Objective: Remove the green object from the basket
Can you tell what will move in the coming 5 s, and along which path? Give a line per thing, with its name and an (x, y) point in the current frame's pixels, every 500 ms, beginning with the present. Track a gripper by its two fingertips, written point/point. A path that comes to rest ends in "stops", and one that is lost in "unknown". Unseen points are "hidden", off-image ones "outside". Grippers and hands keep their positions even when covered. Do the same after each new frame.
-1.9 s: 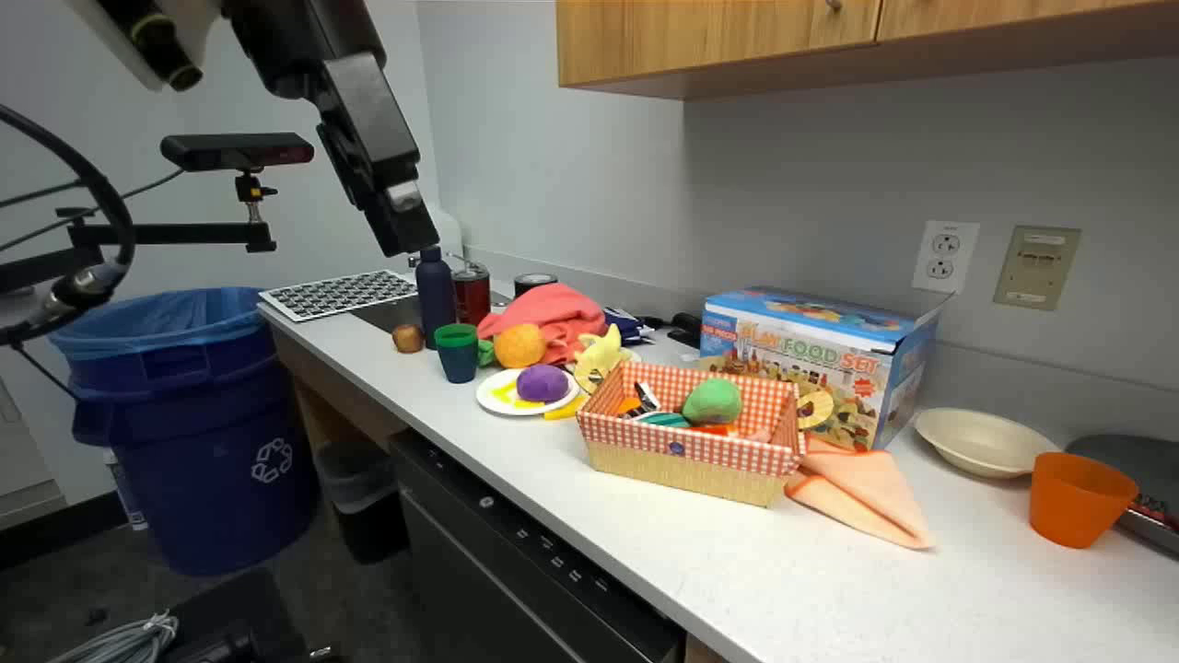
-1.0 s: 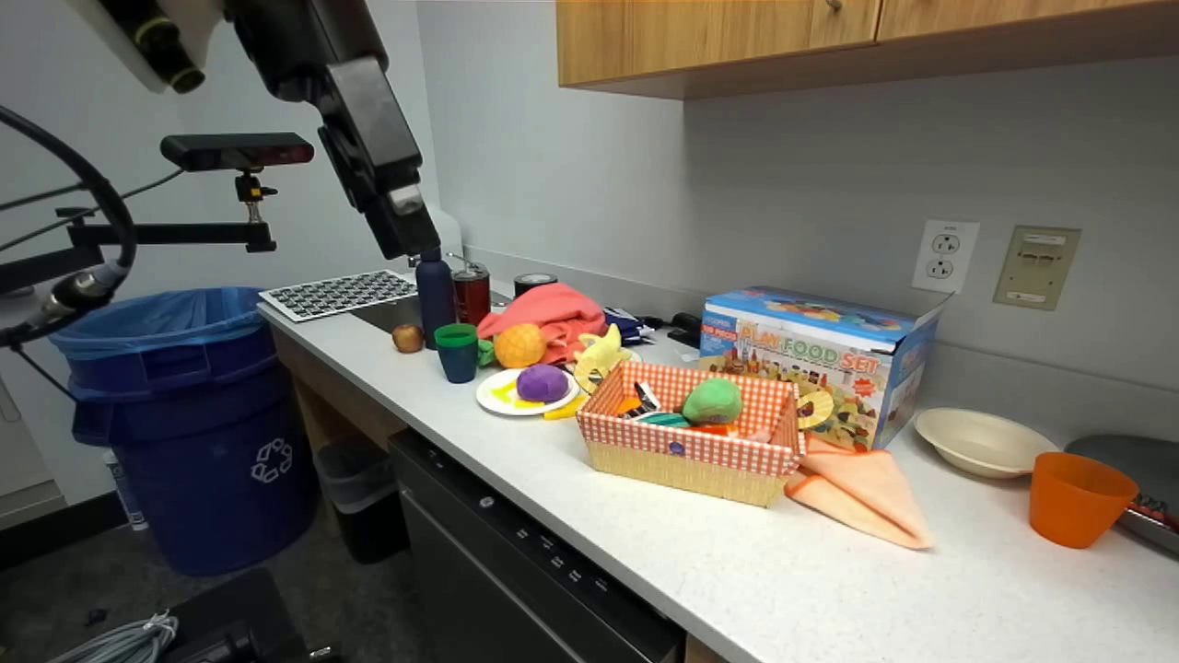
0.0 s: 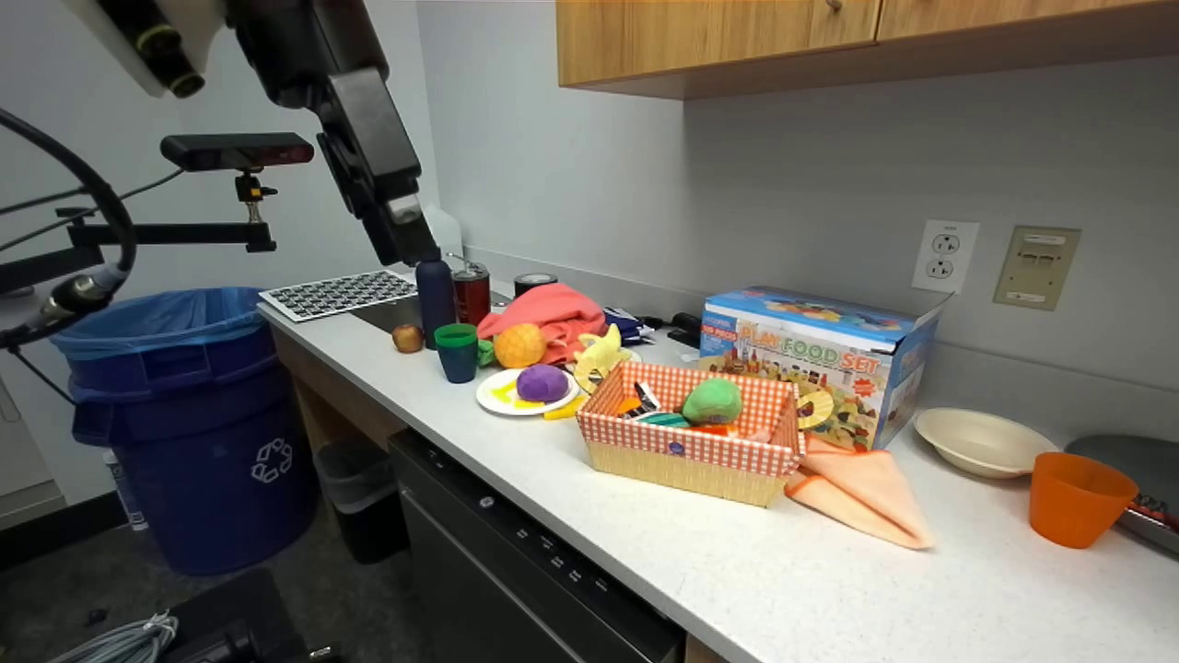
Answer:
gripper: (422, 255)/(399, 260) (514, 247)/(473, 249) (569, 242)/(520, 243) (571, 243)/(522, 243) (618, 299)/(566, 294) (673, 319)/(622, 317) (678, 324)/(628, 324) (678, 322)/(629, 323) (672, 328)/(624, 327) (668, 334)/(620, 332) (639, 346)/(590, 338)

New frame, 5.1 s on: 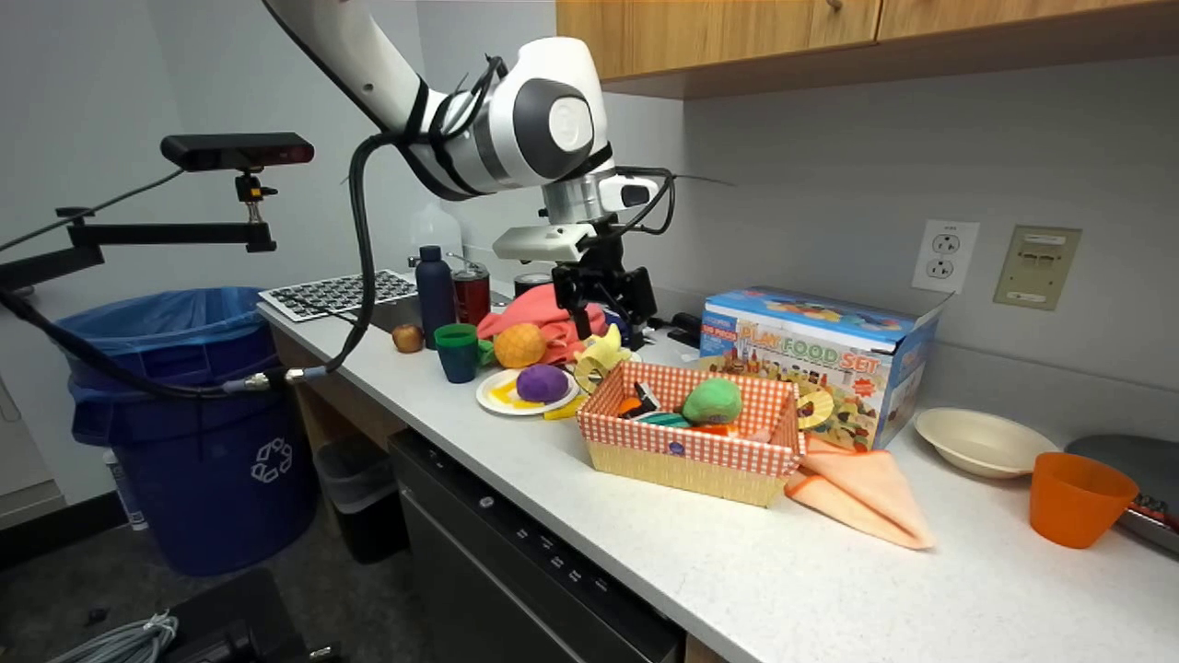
green plush pear: (711, 403) (711, 403) (711, 403) (711, 403) (711, 403) (712, 402) (723, 385) (734, 367) (747, 357) (756, 414) (734, 512)
gripper: (636, 348)/(588, 339) (635, 351)/(588, 341) (641, 355)/(593, 345) (708, 363)/(657, 350) (727, 383)/(680, 369) (744, 404)/(698, 389) (735, 407)/(711, 398) (736, 358)/(725, 356) (763, 360)/(751, 359) (777, 404)/(764, 404) (746, 529)/(733, 526)

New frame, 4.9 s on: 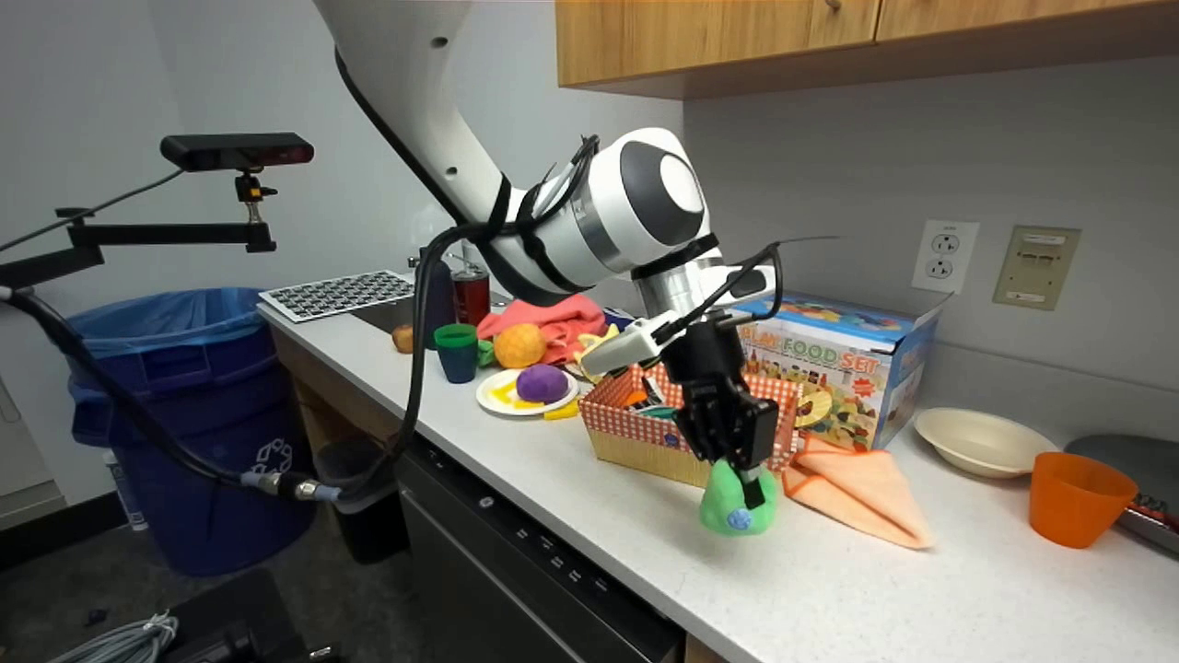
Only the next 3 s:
green plush pear: (739, 499) (721, 546) (728, 571) (731, 580) stops
gripper: (755, 503)/(742, 501) (751, 552)/(718, 539) (787, 506)/(739, 491) (809, 427)/(760, 420) (785, 401)/(742, 392) stops

